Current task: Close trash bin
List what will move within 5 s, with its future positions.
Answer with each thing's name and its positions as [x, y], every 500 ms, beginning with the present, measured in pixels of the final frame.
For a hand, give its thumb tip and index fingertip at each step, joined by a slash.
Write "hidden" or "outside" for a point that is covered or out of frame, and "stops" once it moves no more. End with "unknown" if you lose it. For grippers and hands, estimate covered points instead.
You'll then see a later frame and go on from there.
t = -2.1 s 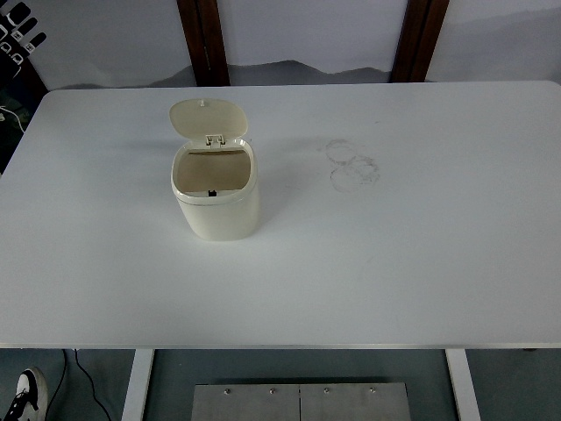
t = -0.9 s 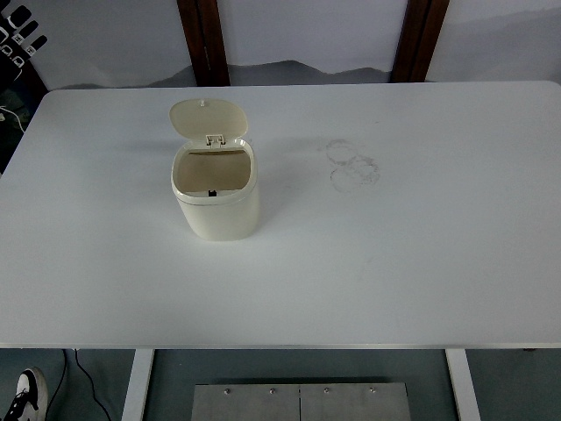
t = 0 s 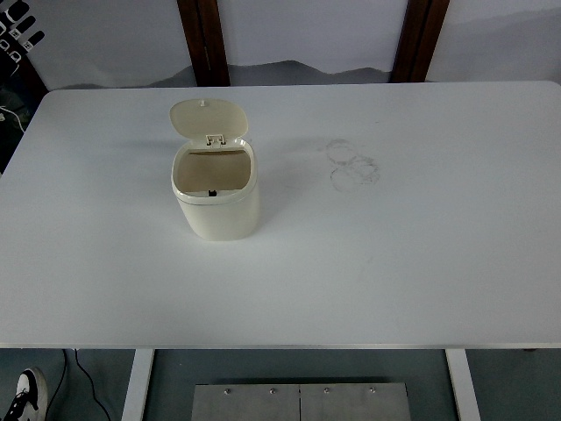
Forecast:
cream trash bin with hinged lid: [215, 174] [215, 174] [215, 174] [215, 174] [215, 174] [215, 174] [215, 174] [215, 174] [215, 174] [215, 179] [215, 189]
black and white robot hand: [25, 4]/[6, 0] [28, 0]/[9, 0] [45, 0]/[26, 0] [140, 22]/[130, 8] [189, 84]/[180, 49] [214, 101]/[206, 59] [217, 100]/[209, 55] [230, 104]/[223, 59] [247, 112]/[239, 68] [248, 129]/[239, 85] [256, 154]/[246, 111]

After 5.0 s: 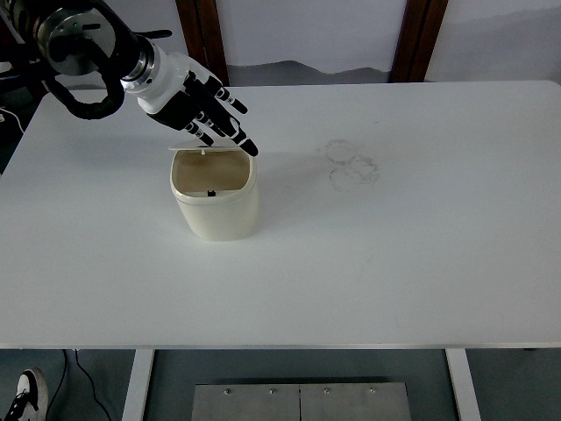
black and white robot hand: [256, 154]/[246, 111] [236, 165]/[226, 126] [227, 179]/[217, 142] [235, 177]/[225, 141] [245, 175]/[236, 139] [248, 175]/[239, 139] [247, 176]/[238, 140] [246, 178]/[236, 142] [250, 167]/[241, 131] [250, 107]/[239, 73] [244, 18]/[231, 0]

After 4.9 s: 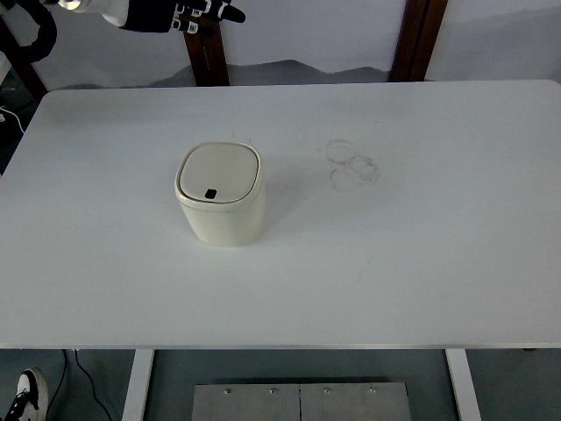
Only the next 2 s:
black and white robot hand: [244, 18]/[231, 0] outside outside outside [35, 0]/[16, 0]

